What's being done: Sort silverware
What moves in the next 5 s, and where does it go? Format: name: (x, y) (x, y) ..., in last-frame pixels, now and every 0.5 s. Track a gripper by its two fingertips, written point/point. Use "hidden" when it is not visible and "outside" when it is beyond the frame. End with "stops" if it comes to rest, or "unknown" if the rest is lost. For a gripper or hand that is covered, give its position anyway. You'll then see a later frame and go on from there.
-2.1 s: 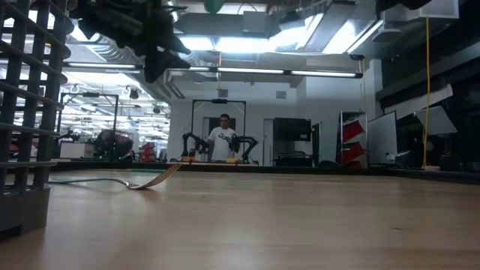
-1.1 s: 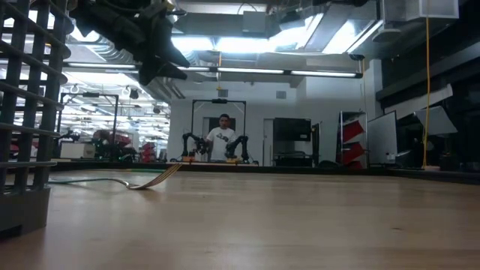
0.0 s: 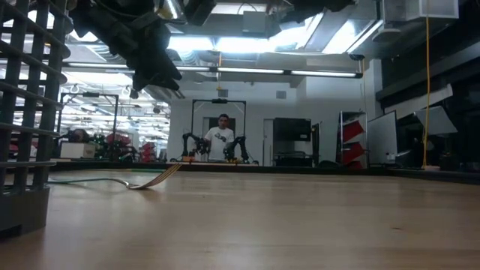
gold fork with green handle: (114, 180) (114, 180) (114, 180) (114, 180) (114, 180) (114, 180) (107, 180) (103, 177) (122, 165) hidden hidden
robot's left gripper: (178, 88)/(180, 79) (171, 97)/(174, 89) (143, 113)/(140, 107) (152, 120)/(146, 114) (134, 125)/(130, 119) (140, 117)/(136, 110) (140, 116)/(136, 110) (140, 116)/(136, 110) (138, 102)/(134, 95) (121, 59)/(115, 47) (121, 73)/(117, 62)
robot's right gripper: outside outside (238, 68)/(228, 83) (235, 125)/(223, 124) (195, 131)/(183, 124) (170, 160)/(159, 148) (160, 174)/(150, 161) (150, 161)/(149, 160) (160, 157)/(160, 156) (192, 76)/(192, 76) outside

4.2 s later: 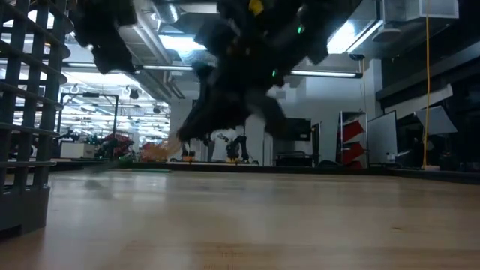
robot's left gripper: (134, 75)/(130, 65) (116, 76)/(112, 65) (121, 68)/(116, 58) (121, 70)/(117, 60) (121, 70)/(117, 60) (121, 73)/(116, 64) (118, 77)/(113, 69) (119, 78)/(115, 70) (120, 87)/(120, 81) (144, 101)/(149, 100) (150, 114)/(154, 113)
robot's right gripper: (176, 131)/(175, 131) (200, 30)/(200, 30) outside outside outside outside outside outside outside/(157, 9) (205, 75)/(203, 81) (233, 108)/(232, 112)

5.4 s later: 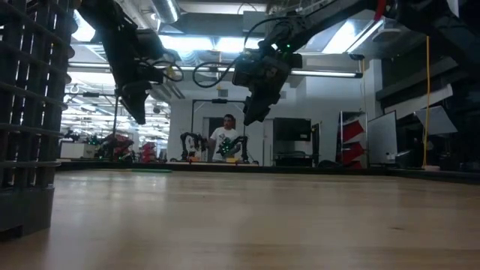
robot's left gripper: (141, 123)/(143, 124) (143, 112)/(144, 111) (133, 108)/(135, 104) (132, 77)/(135, 72) (128, 93)/(130, 88) (118, 131)/(123, 130) (118, 128)/(124, 127) (125, 108)/(126, 108) (136, 110)/(136, 110) (134, 108)/(135, 108) (129, 110)/(129, 110)
robot's right gripper: (246, 112)/(244, 116) (247, 112)/(245, 117) (207, 99)/(207, 101) (182, 96)/(183, 97) (175, 119)/(178, 121) (174, 121)/(176, 125) (186, 134)/(188, 138) (199, 143)/(200, 146) (201, 144)/(201, 147) (204, 146)/(204, 149) (219, 154)/(217, 155)

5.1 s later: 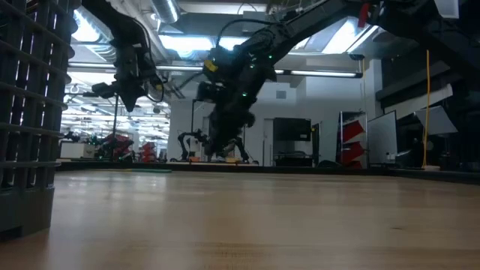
robot's left gripper: (129, 110)/(129, 110) (129, 110)/(129, 110) (129, 109)/(129, 109) (154, 101)/(154, 101) (154, 119)/(154, 119) (137, 128)/(137, 128) (144, 105)/(144, 105) (123, 93)/(123, 93) (129, 108)/(129, 108) (132, 116)/(132, 116) (134, 123)/(134, 123)
robot's right gripper: (210, 149)/(208, 149) (173, 127)/(175, 125) (172, 137)/(176, 138) (178, 130)/(181, 132) (187, 138)/(189, 141) (187, 138)/(189, 141) (195, 132)/(196, 135) (226, 119)/(224, 124) (232, 117)/(229, 123) (204, 107)/(201, 111) (228, 115)/(225, 119)

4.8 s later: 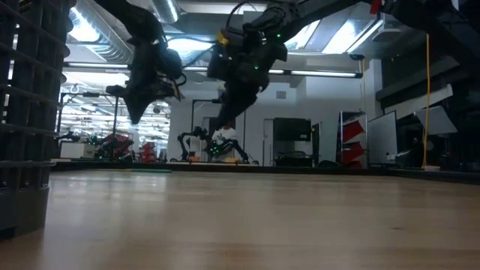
robot's left gripper: (136, 122)/(136, 122) (134, 123)/(134, 123) (142, 99)/(142, 99) (175, 99)/(175, 99) (164, 105)/(164, 105) (132, 65)/(132, 65) (116, 46)/(116, 46) (118, 66)/(118, 66) stops
robot's right gripper: (215, 116)/(212, 120) (232, 114)/(229, 118) (237, 114)/(233, 119) (236, 112)/(232, 117) (230, 89)/(223, 98) (254, 82)/(244, 92) (252, 43)/(239, 60) outside outside outside outside

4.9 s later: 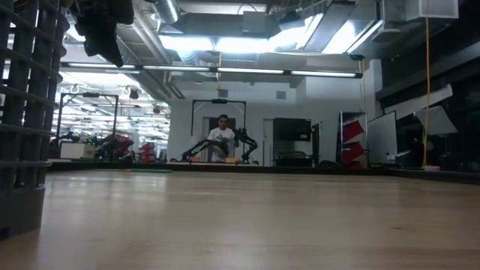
grey cutlery basket: (26, 115) (39, 116) (64, 115) (107, 112) (150, 109) (177, 107) stops
robot's left gripper: (120, 66)/(120, 66) (120, 66)/(120, 66) (120, 66)/(120, 66) (122, 73)/(122, 73) (142, 113)/(142, 113) (134, 145)/(134, 145) (137, 157)/(137, 157) (139, 157)/(139, 157) (137, 157)/(137, 157) (140, 159)/(137, 160) (133, 174)/(131, 175)
robot's right gripper: outside outside outside outside outside outside outside outside outside outside (308, 9)/(306, 12)

